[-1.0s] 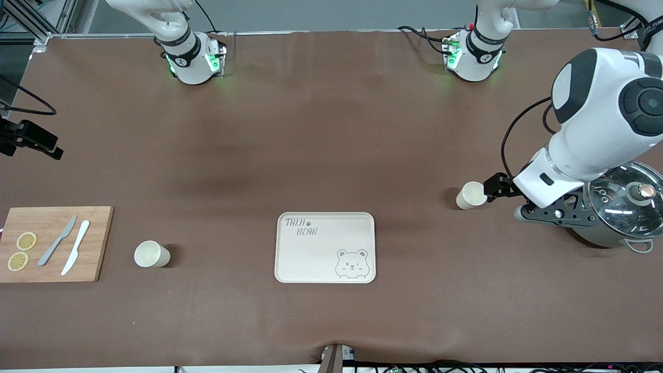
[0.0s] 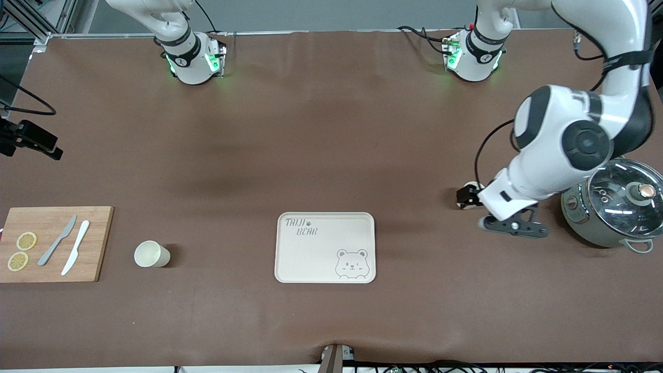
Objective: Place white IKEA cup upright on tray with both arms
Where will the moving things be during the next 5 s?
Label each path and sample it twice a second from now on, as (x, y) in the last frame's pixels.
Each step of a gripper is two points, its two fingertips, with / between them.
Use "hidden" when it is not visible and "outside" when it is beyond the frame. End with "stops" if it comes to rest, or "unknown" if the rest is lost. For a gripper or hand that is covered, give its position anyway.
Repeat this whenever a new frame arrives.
white cup: (471, 196) (471, 196) (471, 196) (471, 196) (471, 196) (467, 203) (464, 210) (438, 221) (399, 231) (367, 238) (358, 239)
white cup: (151, 254) (151, 254) (151, 254) (151, 254) (151, 254) (151, 254) (151, 254) (151, 254) (155, 259) (162, 267) (196, 272)
robot's left gripper: (462, 205)/(498, 211) (465, 202)/(497, 208) (480, 201)/(510, 208) (473, 199)/(502, 206) (472, 201)/(500, 209) (472, 202)/(496, 209) (479, 211)/(482, 212) (450, 224)/(451, 224) (395, 240)/(396, 240) (378, 240)/(379, 240) (369, 240)/(370, 240)
robot's right gripper: (17, 153)/(60, 156) (25, 171)/(67, 173) (62, 207)/(100, 208) (94, 236)/(128, 236) (120, 258)/(152, 258) (134, 259)/(163, 259) (141, 257)/(170, 256) (154, 257)/(168, 257) (160, 258)/(163, 258) (168, 267)/(169, 267) (202, 269)/(203, 269)

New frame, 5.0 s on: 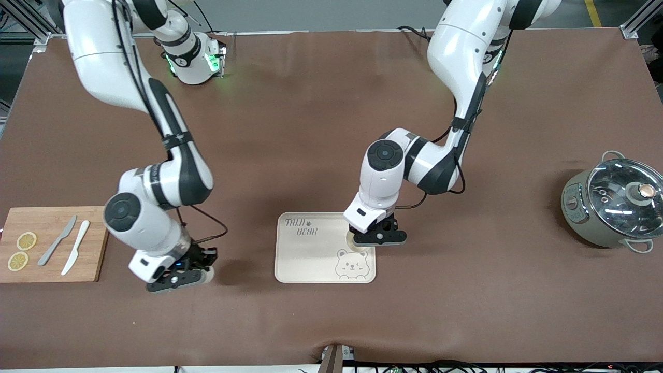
white cup: (199, 273) (243, 266) (270, 258) hidden hidden hidden (287, 236) stops
robot's left gripper: (369, 241)/(370, 241) (364, 245)/(365, 245) (362, 246)/(363, 246) (353, 248)/(374, 245) (360, 249)/(390, 245) (415, 252)/(451, 251) (505, 234)/(547, 239) (541, 186)/(583, 191) (518, 169)/(561, 177) (515, 169)/(560, 177) (515, 179)/(560, 186)
robot's right gripper: (206, 269)/(207, 268) (250, 261)/(251, 261) (278, 256)/(279, 256) (293, 239)/(294, 239) (294, 238)/(295, 238) (290, 238)/(304, 237) (276, 241)/(306, 241) (228, 254)/(260, 260) (150, 257)/(183, 267) (82, 237)/(115, 250) (36, 214)/(72, 224)

